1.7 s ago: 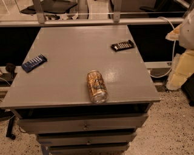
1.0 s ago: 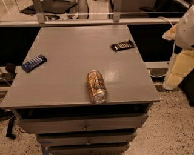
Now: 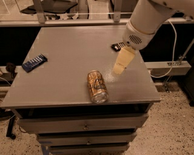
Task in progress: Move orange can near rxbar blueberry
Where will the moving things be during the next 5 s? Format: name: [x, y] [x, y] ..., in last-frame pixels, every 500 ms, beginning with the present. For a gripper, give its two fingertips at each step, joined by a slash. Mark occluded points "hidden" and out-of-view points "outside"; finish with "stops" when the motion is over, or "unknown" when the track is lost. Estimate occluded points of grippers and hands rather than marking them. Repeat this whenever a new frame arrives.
orange can: [97, 87] [97, 87] [97, 87] [97, 87] [97, 87] [97, 87] [97, 87] [98, 87] [98, 86] [97, 79] [94, 66]
robot gripper: [114, 75]/[127, 41] [103, 72]/[127, 46] [92, 69]/[127, 50] [80, 69]/[124, 56] [72, 75]/[118, 65] [68, 82]/[115, 73] [70, 86]/[114, 77] [76, 88]/[112, 80] [88, 88]/[108, 82] [86, 81]/[105, 74] [83, 68]/[100, 61]

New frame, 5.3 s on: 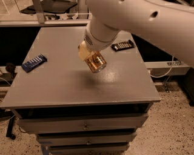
orange can: [92, 57] [94, 54] [95, 53] [96, 51] [96, 50] [96, 49] [95, 48] [84, 44] [72, 42] [60, 43] [52, 47]
robot gripper: [81, 59]/[96, 52] [83, 55]/[96, 47] [86, 53]/[96, 45] [87, 52]/[97, 43] [89, 51]/[98, 41] [89, 50]/[98, 40] [88, 49]/[97, 40] [77, 45]/[87, 35] [64, 44]/[74, 33] [53, 45]/[62, 35] [45, 48]/[54, 38]

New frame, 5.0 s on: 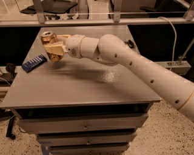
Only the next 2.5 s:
orange can: [52, 47] [49, 50] [48, 53] [49, 55] stops
robot gripper: [45, 48]/[54, 38] [41, 52]/[51, 42] [41, 55]/[51, 45] [42, 57]/[52, 47] [44, 58]/[54, 48] [57, 67]/[79, 46]

